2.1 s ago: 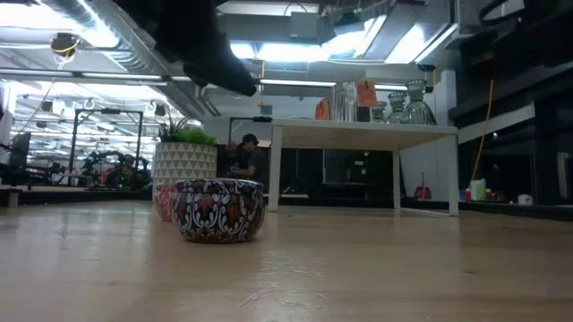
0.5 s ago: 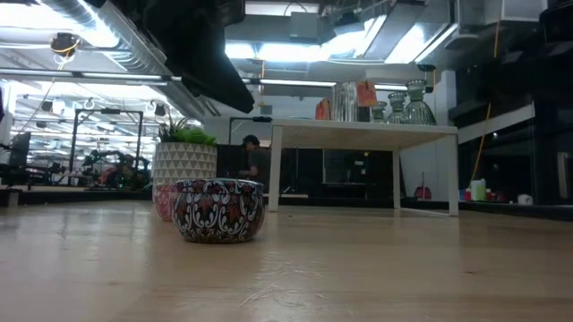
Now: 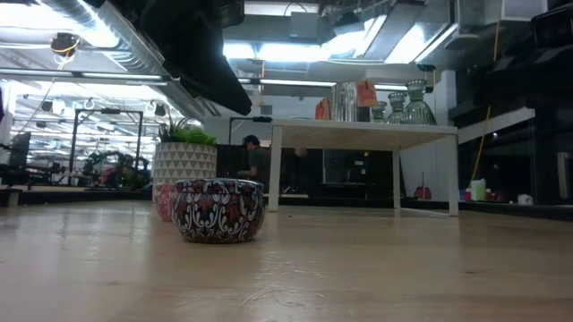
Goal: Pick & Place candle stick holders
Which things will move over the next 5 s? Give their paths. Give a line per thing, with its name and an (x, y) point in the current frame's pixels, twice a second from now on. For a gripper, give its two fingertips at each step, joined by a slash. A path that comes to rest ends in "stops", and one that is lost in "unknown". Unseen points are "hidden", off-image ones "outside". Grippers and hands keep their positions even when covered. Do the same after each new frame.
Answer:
left gripper: (246, 114)/(251, 107) (243, 118)/(247, 111) (237, 123)/(243, 115) (236, 123)/(242, 116) (227, 123)/(233, 116) (201, 134)/(206, 129) (188, 157)/(194, 152) (181, 189)/(187, 181) (176, 216)/(182, 203) (179, 210)/(185, 202) (185, 206)/(190, 200)
right gripper: (458, 95)/(478, 79) (450, 113)/(467, 95) (449, 118)/(453, 98) (449, 115)/(467, 95) stops

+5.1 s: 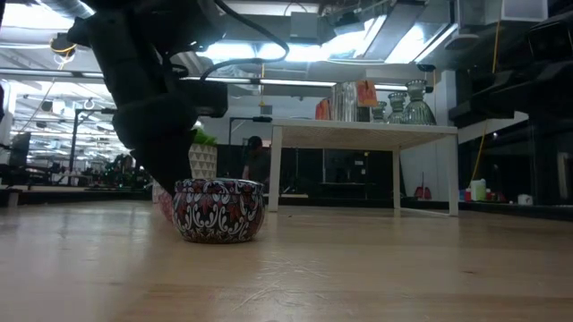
pink patterned candle holder: (186, 204) (208, 184) (247, 153) (285, 105) (309, 69) (325, 38) (328, 32) (327, 49) (319, 73) (309, 99) (302, 115)
left gripper: (186, 206)/(192, 199) (206, 186)/(210, 180) (254, 157)/(247, 155) (292, 107)/(281, 109) (316, 70)/(302, 75) (333, 35)/(316, 46) (337, 29)/(319, 40) (337, 49)/(319, 56) (330, 75)/(312, 79) (320, 102)/(301, 104) (314, 118)/(295, 119)

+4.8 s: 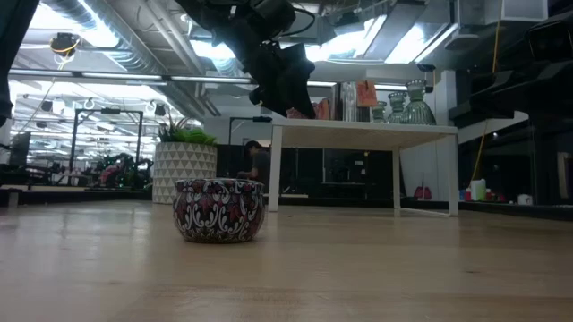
left gripper: (314, 118)/(295, 119) (314, 119)/(293, 119) (314, 114)/(294, 115) (314, 96)/(298, 98) (321, 79)/(308, 81) (326, 61)/(323, 58) (316, 50)/(323, 41) (269, 59)/(275, 64) (250, 84)/(256, 86) (230, 108)/(237, 107) (215, 128)/(222, 124)

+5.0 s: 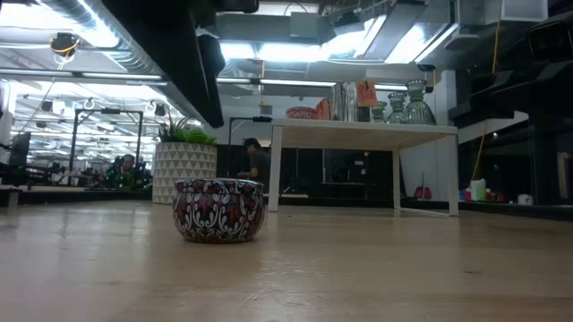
dark floral candle holder: (218, 210) (218, 210) (218, 210) (218, 210) (218, 210) (218, 210) (218, 210) (217, 211) (215, 211) (213, 212) (215, 190)
left gripper: (215, 128)/(222, 124) (224, 113)/(231, 109) (233, 98)/(240, 94) (232, 106)/(240, 102) (227, 125)/(236, 121) (191, 137)/(234, 148) (218, 150)/(241, 151) (223, 185)/(234, 173) (213, 235)/(222, 208) (212, 250)/(218, 222) (218, 226)/(222, 202)

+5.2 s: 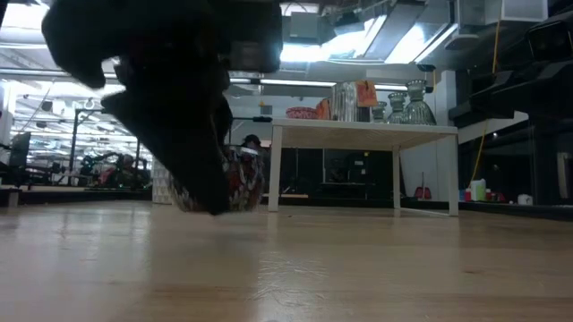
dark floral candle holder: (217, 179) (247, 107) (268, 66) (277, 72) (285, 76) (292, 72) (310, 73) (308, 92) (303, 97) stops
left gripper: (219, 214)/(224, 191) (255, 123)/(245, 121) (280, 72)/(260, 80) (289, 80)/(268, 84) (298, 86)/(276, 87) (307, 81)/(279, 84) (326, 80)/(296, 85) (324, 102)/(295, 102) (319, 107)/(291, 108) (318, 109)/(290, 111) (322, 109)/(295, 110)

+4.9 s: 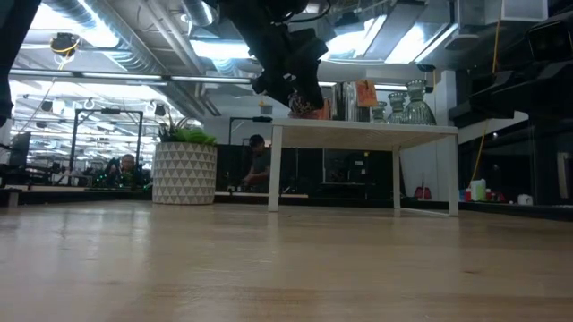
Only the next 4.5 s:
dark floral candle holder: (305, 99) (309, 105) (313, 109) stops
left gripper: (321, 107)/(295, 109) (324, 114)/(297, 115) (326, 116)/(298, 117) (322, 104)/(299, 108) (296, 105)/(286, 107) (271, 113)/(267, 113) (248, 100)/(248, 108) (219, 75)/(227, 93) (191, 49)/(205, 79) (176, 54)/(192, 83)

